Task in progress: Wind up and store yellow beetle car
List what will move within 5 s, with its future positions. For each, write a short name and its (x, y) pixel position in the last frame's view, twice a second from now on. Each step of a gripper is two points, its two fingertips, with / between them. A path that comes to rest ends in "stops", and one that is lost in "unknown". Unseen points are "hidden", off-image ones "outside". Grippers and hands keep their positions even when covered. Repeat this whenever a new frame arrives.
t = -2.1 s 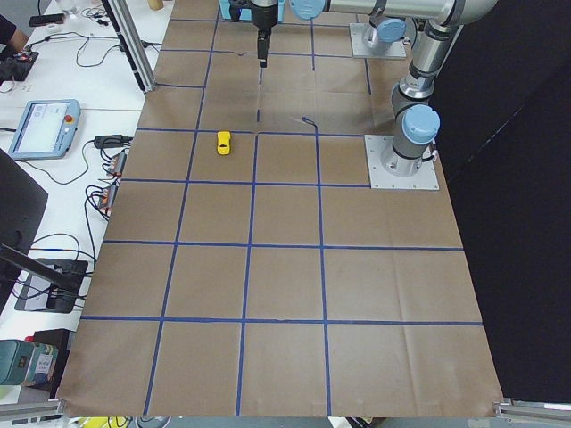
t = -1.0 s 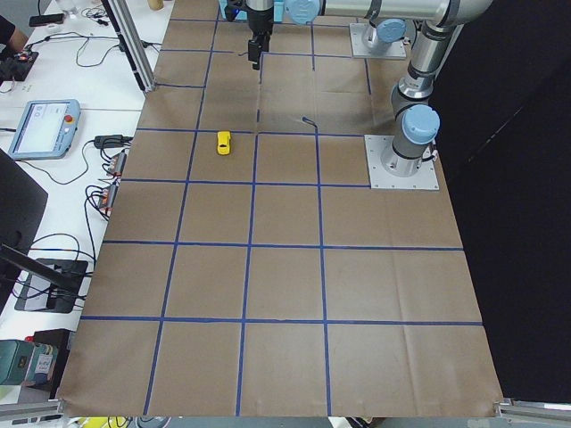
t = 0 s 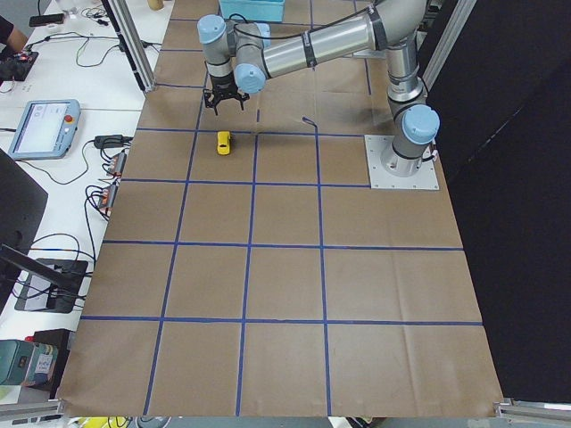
robot's left gripper: (218, 115)/(242, 109) (211, 135)/(234, 133) (211, 144)/(232, 142) (216, 143)/(228, 142) (216, 136)/(226, 136) (216, 133)/(226, 133) (214, 136)/(224, 136) (214, 141)/(224, 142) (214, 143)/(224, 143) (212, 145)/(222, 146) (211, 148)/(221, 148)

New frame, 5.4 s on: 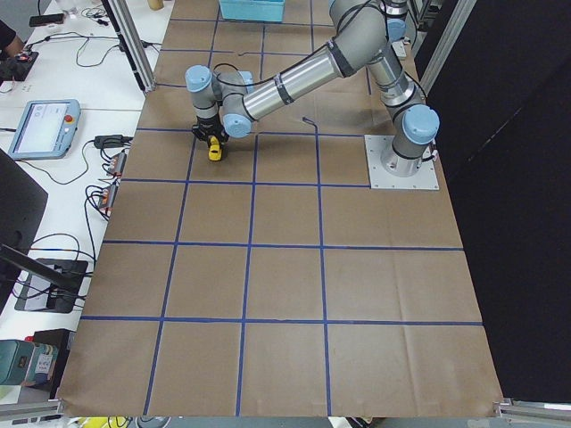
yellow toy beetle car: (215, 149) (214, 152) (215, 154) (215, 157) (214, 160) (213, 164) (213, 167) (213, 170) (217, 152) (220, 128) (223, 100)
robot's left gripper: (211, 149)/(221, 149) (210, 152)/(220, 153) (210, 154)/(220, 154) (210, 157)/(220, 158) (210, 160)/(220, 161) (210, 163)/(220, 163) (209, 169)/(220, 169) (209, 170)/(220, 171) (206, 157)/(226, 156) (220, 99)/(242, 90) (250, 65)/(261, 49)

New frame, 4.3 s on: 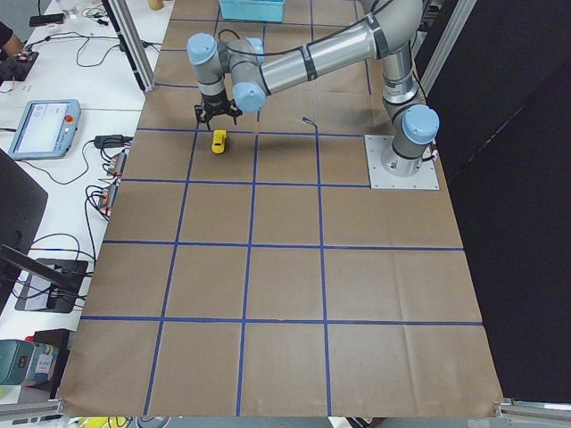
yellow toy beetle car: (219, 141) (221, 113) (224, 85) (227, 62) stops
robot's left gripper: (211, 130)/(235, 125) (235, 74)/(252, 61) (257, 61)/(264, 45) (258, 59)/(263, 43) (256, 59)/(260, 43) stops
robot's right gripper: outside outside outside outside outside (275, 0)/outside (260, 12)/(241, 10) (246, 32)/(227, 30) (238, 50)/(219, 49) (237, 56)/(218, 56) (234, 60)/(215, 60)

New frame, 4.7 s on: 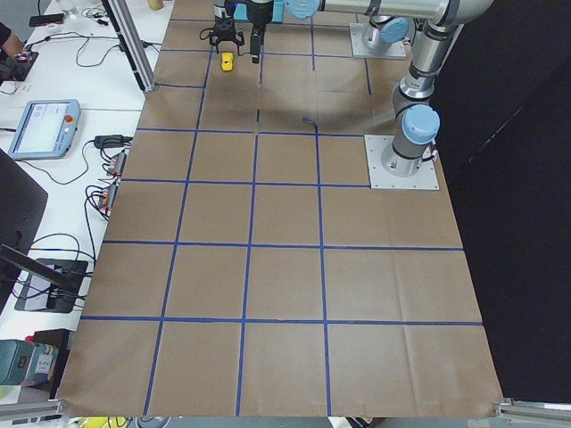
yellow toy beetle car: (227, 62) (227, 61) (227, 60) (227, 39) hidden hidden hidden hidden hidden hidden hidden
robot's right gripper: (237, 58)/(217, 58) (233, 63)/(215, 63) (231, 66)/(222, 66) (230, 49)/(221, 48) (238, 19)/(229, 18) outside outside outside (261, 1)/outside (258, 6)/(258, 2) (255, 9)/(257, 4)

